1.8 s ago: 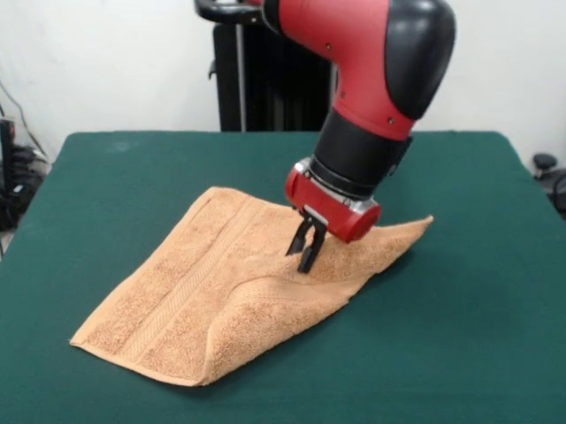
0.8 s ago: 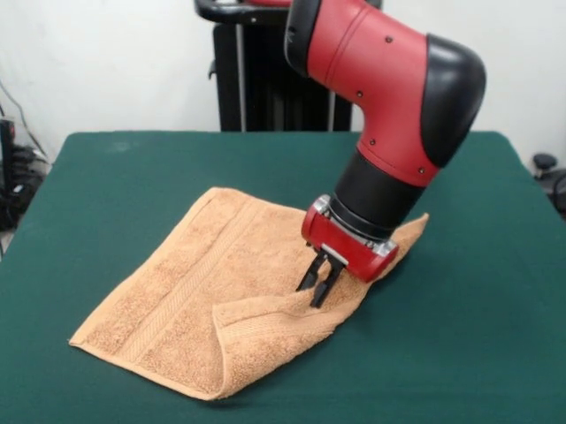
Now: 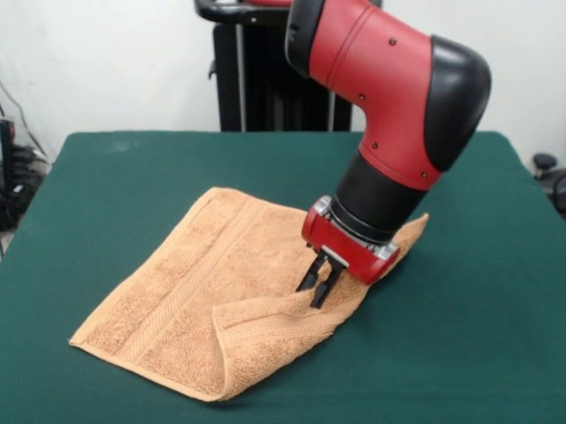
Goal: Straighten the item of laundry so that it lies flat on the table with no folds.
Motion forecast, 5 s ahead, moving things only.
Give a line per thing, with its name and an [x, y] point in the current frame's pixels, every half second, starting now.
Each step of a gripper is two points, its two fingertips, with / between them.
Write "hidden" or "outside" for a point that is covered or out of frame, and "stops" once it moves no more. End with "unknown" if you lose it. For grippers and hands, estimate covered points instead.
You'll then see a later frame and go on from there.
gripper: [308, 301]/[308, 301] [313, 309]/[291, 290] [315, 310]/[288, 288] [318, 294]/[289, 272] [240, 219]/[214, 197] [215, 201]/[189, 180] [241, 221]/[212, 202] [238, 248]/[209, 231] [188, 257]/[180, 252] [220, 258]/[220, 258] [235, 257]/[235, 257]

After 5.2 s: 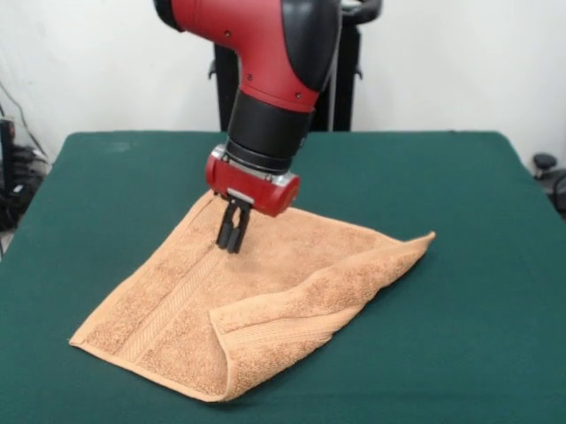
gripper: [230, 251]/[230, 251] [217, 224]/[217, 224] [226, 212]/[226, 212] [234, 220]/[234, 220] [230, 224]/[230, 224] [228, 222]/[228, 222] [222, 200]/[222, 200] [240, 167]/[240, 167] [250, 156]/[250, 156] [238, 136]/[238, 136] [212, 159]/[212, 159]

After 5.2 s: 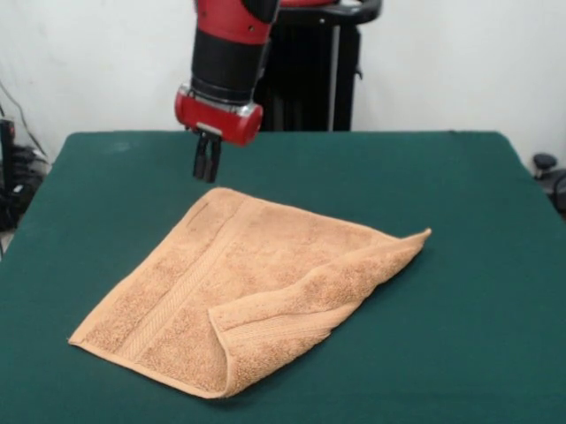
gripper: [203, 183]/[203, 183] [205, 224]/[205, 224] [205, 229]/[205, 229] [201, 232]/[201, 232] [200, 232]/[200, 232] [201, 231]/[201, 231] [201, 230]/[201, 230] [198, 212]/[198, 212] [196, 157]/[196, 157] [196, 152]/[196, 152] [205, 148]/[205, 148]

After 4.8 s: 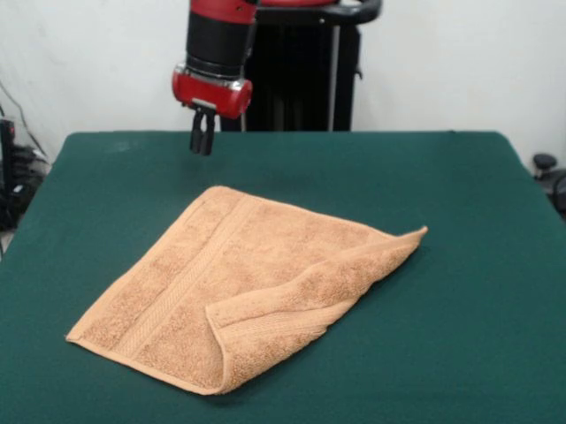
gripper: [200, 151]/[200, 151] [207, 146]/[207, 146] [207, 181]/[207, 181] [214, 224]/[214, 224] [200, 251]/[200, 251] [189, 273]/[189, 273] [179, 305]/[179, 305] [185, 340]/[185, 340] [204, 375]/[204, 375] [212, 385]/[212, 385] [215, 385]/[215, 385]

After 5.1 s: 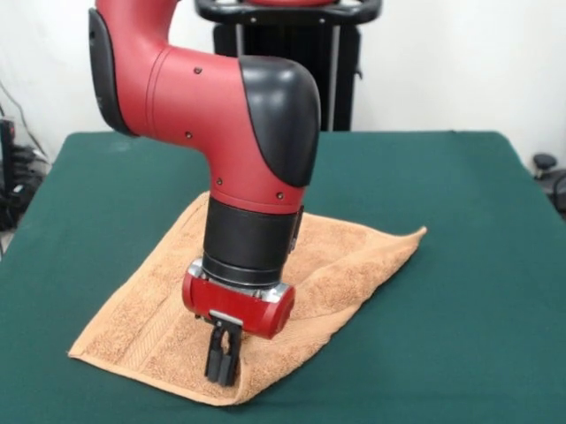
orange towel: [236, 292] [245, 290] [249, 291] [249, 296] [248, 297] stops
gripper: [220, 382]/[220, 382] [266, 361]/[266, 361] [308, 348]/[308, 348] [309, 347]/[309, 347] [302, 340]/[302, 340] [282, 299]/[282, 299] [289, 254]/[289, 254] [293, 243]/[293, 243] [320, 264]/[320, 264] [332, 279]/[332, 279] [310, 266]/[310, 266]

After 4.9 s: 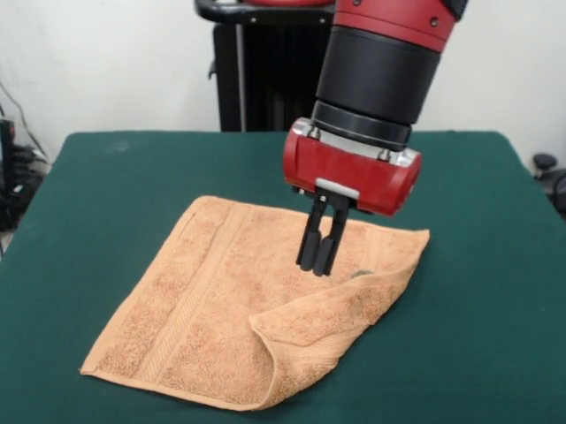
gripper: [315, 273]/[315, 273] [302, 242]/[302, 242] [306, 245]/[306, 245] [325, 253]/[325, 253] [325, 250]/[325, 250] [323, 253]/[323, 253] [329, 272]/[329, 272] [340, 286]/[340, 286] [341, 288]/[341, 288] [365, 279]/[365, 279] [394, 251]/[394, 251]

